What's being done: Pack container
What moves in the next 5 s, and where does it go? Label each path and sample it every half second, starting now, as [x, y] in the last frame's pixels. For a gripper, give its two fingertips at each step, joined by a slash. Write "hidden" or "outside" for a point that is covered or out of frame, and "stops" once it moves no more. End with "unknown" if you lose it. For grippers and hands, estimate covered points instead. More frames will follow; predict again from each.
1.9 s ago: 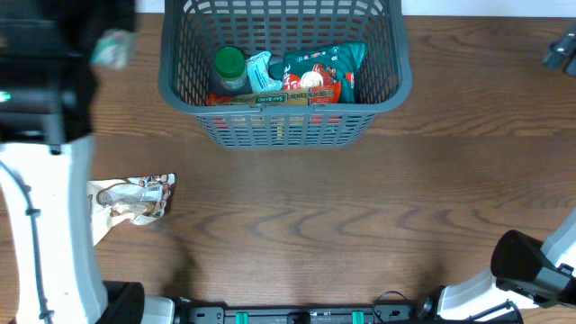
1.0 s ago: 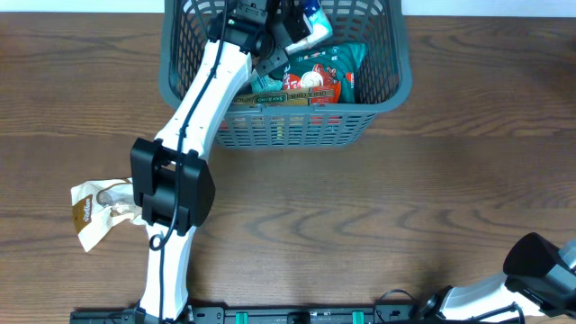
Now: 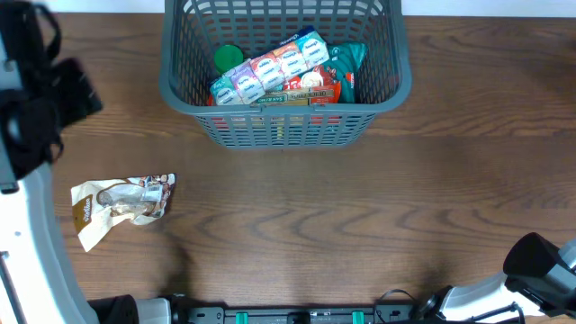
white and brown snack pouch: [120, 206] [120, 206] [120, 206] [120, 206] [120, 207] [124, 155] [127, 90] [142, 40] [201, 50] [248, 59] [248, 62]
left gripper: [49, 63]/[93, 106] [79, 152]/[96, 199] [124, 183]/[133, 221] [116, 186]/[125, 224] [123, 189]/[128, 221] [127, 136]/[132, 171] [130, 68]/[136, 110] [145, 15]/[149, 63] [203, 22]/[197, 74] [240, 36]/[232, 88] [189, 79]/[210, 113]

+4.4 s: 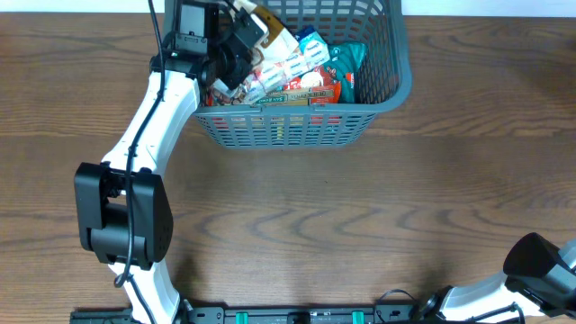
left gripper: [250, 27]/[236, 83] [199, 70]/[215, 108] [148, 114]/[193, 134] [97, 157]/[172, 159] [110, 175]/[179, 175] stops
right gripper: outside outside outside [474, 90]/[558, 61] [411, 178]/[481, 176] [398, 231]/[459, 225] [407, 229]/[473, 227] [406, 200]/[478, 192] [394, 192]/[459, 186] [391, 193]/[454, 187] [392, 193]/[455, 187]

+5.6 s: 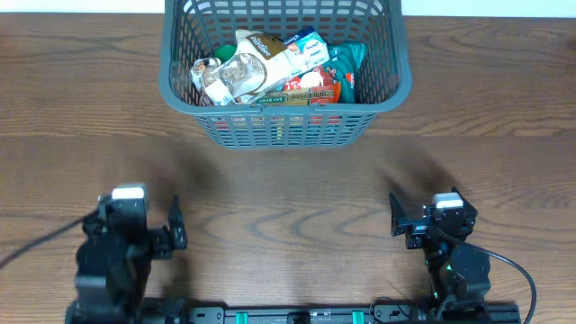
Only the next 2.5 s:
left gripper: [101, 196]/[176, 195] [126, 182]/[188, 182] [152, 176]/[206, 184] [164, 175]/[216, 189] stops

